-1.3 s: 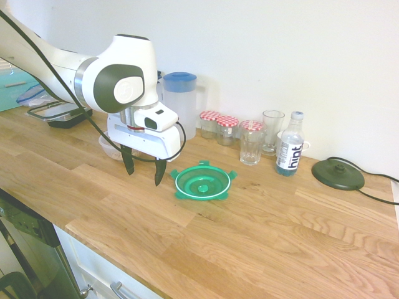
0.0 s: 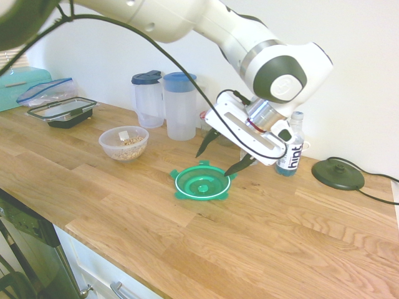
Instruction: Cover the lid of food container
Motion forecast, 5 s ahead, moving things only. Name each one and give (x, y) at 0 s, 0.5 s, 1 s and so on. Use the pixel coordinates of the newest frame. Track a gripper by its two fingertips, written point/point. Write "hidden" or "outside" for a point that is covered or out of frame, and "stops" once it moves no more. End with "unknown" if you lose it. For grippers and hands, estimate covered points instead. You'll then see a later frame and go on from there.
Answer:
green plastic lid: (203, 183) (203, 183) (203, 183) (203, 183) (202, 182) (203, 175) (209, 153) (215, 131) (216, 113) (197, 108) (170, 106)
gripper: (222, 172)/(197, 156) (238, 184)/(216, 166) (229, 190)/(209, 173) (225, 193)/(206, 174) (218, 192)/(206, 180) (216, 194)/(210, 187) (218, 188)/(218, 188) (235, 136)/(235, 136) (234, 103)/(234, 103) (209, 94)/(209, 94) (170, 83)/(170, 83)

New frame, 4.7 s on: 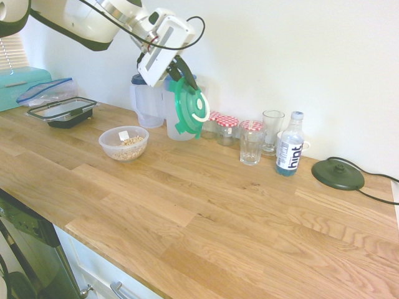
green plastic lid: (189, 107) (160, 105) (145, 111) (136, 115) (129, 118) (124, 121) (122, 123) (119, 126) (118, 131) (117, 134) (117, 135)
gripper: (196, 88)/(196, 88) (160, 84)/(160, 84) (140, 92)/(140, 92) (133, 100)/(133, 100) (124, 101)/(124, 101) (120, 104)/(120, 104) (117, 105)/(117, 105) (113, 110)/(113, 111) (106, 115)/(104, 124) (102, 111)/(94, 128) (87, 107)/(73, 123)

